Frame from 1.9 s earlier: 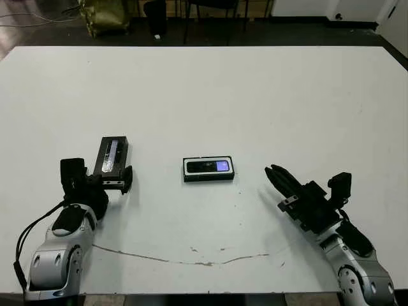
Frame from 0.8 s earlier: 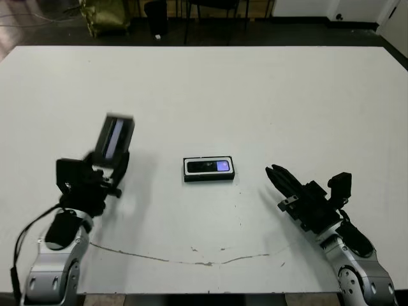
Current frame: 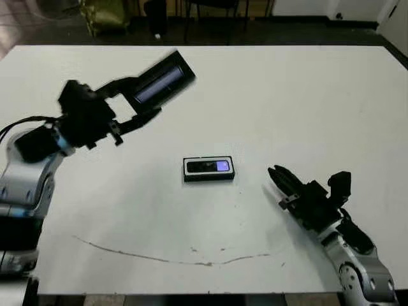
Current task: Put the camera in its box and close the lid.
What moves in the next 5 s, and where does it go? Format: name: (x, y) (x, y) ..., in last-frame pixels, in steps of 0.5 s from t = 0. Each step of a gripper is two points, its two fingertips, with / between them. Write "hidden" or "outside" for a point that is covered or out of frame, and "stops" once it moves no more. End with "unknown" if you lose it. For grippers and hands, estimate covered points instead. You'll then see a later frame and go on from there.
black box lid: (159, 84) (178, 107) (191, 145) (194, 161) (198, 155) (198, 159) (201, 161) (202, 162) (203, 162) (206, 162) (209, 164)
left gripper: (138, 78)/(161, 109) (161, 98)/(177, 126) (173, 133)/(182, 159) (178, 146)/(186, 170) (182, 141)/(190, 165) (182, 147)/(188, 171) (184, 150)/(191, 173) (186, 152)/(194, 177) (185, 154)/(194, 179) (188, 154)/(198, 180) (190, 154)/(200, 180)
right gripper: (268, 168)/(275, 165) (275, 159)/(282, 156) (281, 157)/(288, 155) (280, 159)/(288, 156) (279, 160)/(286, 157) (280, 159)/(287, 156) (279, 161)/(286, 157) (280, 160)/(287, 157) (280, 160)/(287, 157) stops

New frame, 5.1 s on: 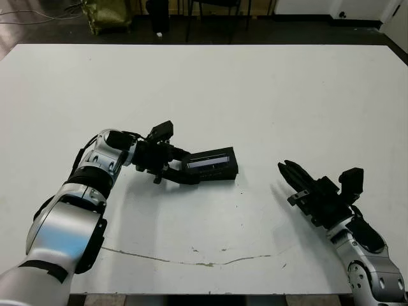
left gripper: (191, 154)/(201, 180) (193, 153)/(201, 180) (194, 152)/(203, 180) (203, 153)/(201, 194) (202, 151)/(199, 193) (193, 127)/(195, 166) (186, 101)/(203, 132) (195, 105)/(211, 123) (214, 128)/(219, 131) (217, 145)/(221, 149) (216, 151)/(221, 154)

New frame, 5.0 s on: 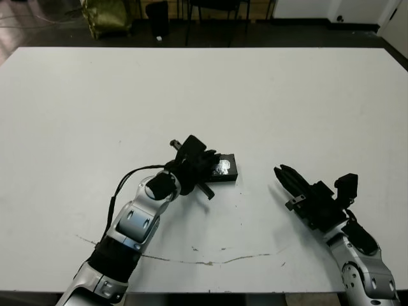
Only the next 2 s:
left gripper: (216, 151)/(221, 154) (211, 155)/(215, 158) (205, 158)/(210, 161) (151, 133)/(157, 135) (85, 100)/(92, 101)
right gripper: (274, 168)/(280, 164) (274, 168)/(280, 165) (273, 168)/(279, 166) (285, 151)/(292, 149) (300, 130)/(309, 128)

